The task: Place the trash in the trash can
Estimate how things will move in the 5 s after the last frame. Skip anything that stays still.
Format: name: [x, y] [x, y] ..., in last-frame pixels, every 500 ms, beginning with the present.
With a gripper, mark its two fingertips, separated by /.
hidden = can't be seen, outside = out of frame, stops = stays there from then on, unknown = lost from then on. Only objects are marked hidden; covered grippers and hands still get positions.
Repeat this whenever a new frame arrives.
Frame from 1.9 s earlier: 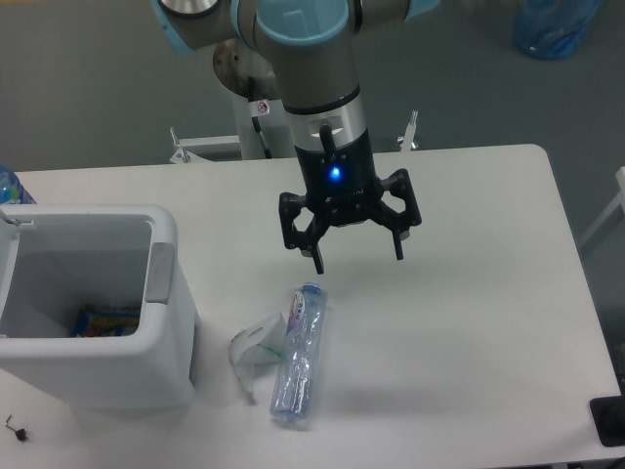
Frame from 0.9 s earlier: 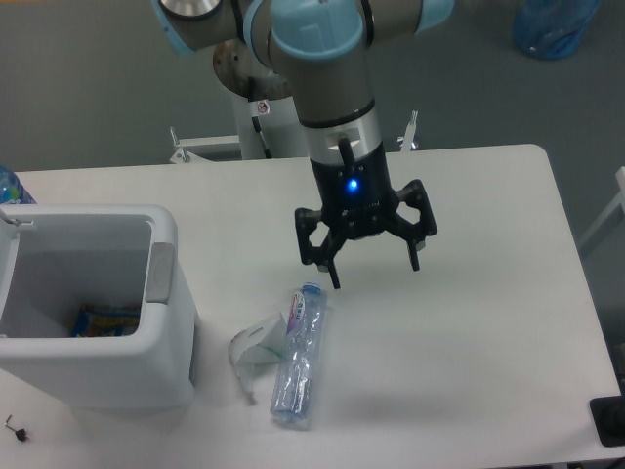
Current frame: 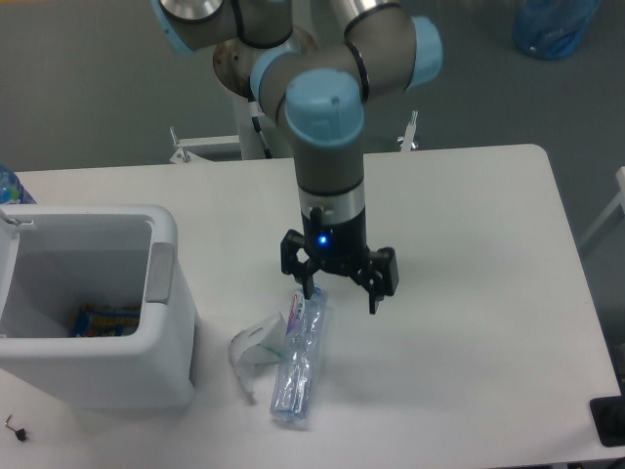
crumpled white plastic wrapper: [257, 352] [257, 352] [257, 352] [256, 355] [257, 357] [257, 357] [258, 357] [251, 358] [191, 322] [131, 287] [93, 276]
clear plastic bottle: [299, 355] [299, 355] [299, 355] [300, 355] [305, 356] [315, 356] [326, 357] stops
gripper: [370, 307]/[310, 293] [337, 332]/[285, 310] [310, 344]/[263, 319] [293, 339]/[277, 331] [285, 334]/[285, 334] [283, 331]/[283, 331] [274, 323]/[274, 323] [269, 313]/[269, 313] [276, 287]/[276, 287] [170, 224]/[170, 224] [99, 213]/[99, 213]

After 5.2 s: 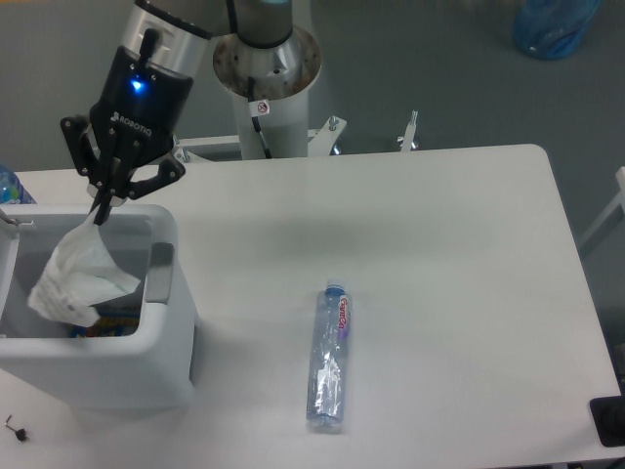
crumpled white plastic wrapper: [82, 276] [108, 307] stops
gripper: [101, 221]/[101, 221] [131, 231]/[61, 196] [208, 249]/[133, 231] [331, 306]/[258, 302] [362, 320]/[296, 323] [343, 343]/[281, 349] [345, 360]/[285, 366] [347, 381]/[290, 375] [356, 404]/[300, 393] [356, 403]/[302, 392] [352, 406]/[298, 394]

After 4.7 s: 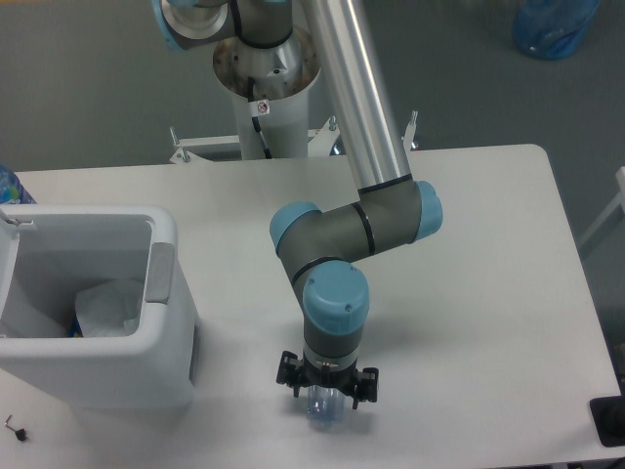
clear plastic bottle: [330, 358] [330, 358] [329, 357] [330, 357] [336, 357] [349, 358] [350, 337] [304, 272] [206, 262] [127, 262] [89, 271]
gripper: [356, 404]/[301, 393] [350, 406]/[297, 394] [345, 406]/[300, 397] [338, 406]/[307, 399] [339, 406]/[307, 399] [366, 408]/[328, 407] [378, 400]/[329, 403] [330, 322]/[272, 324] [217, 304]/[157, 300] [126, 309]/[68, 299] [82, 327]/[28, 314]

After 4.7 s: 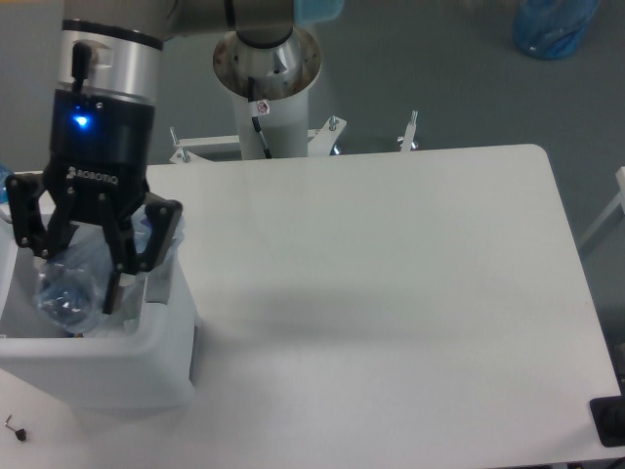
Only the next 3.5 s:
crumpled white plastic wrapper: [108, 311] [108, 311] [108, 311] [110, 311] [114, 312] [118, 313] [123, 314] [123, 315]
clear plastic bottle: [103, 264] [81, 274] [59, 284] [53, 297] [58, 311] [72, 319] [92, 323] [94, 323]
gripper: [115, 308]/[58, 297] [79, 335]/[26, 321] [48, 331]/outside [36, 351]/outside [49, 350]/outside [77, 348]/outside [218, 342]/[130, 329] [371, 309]/[284, 306]

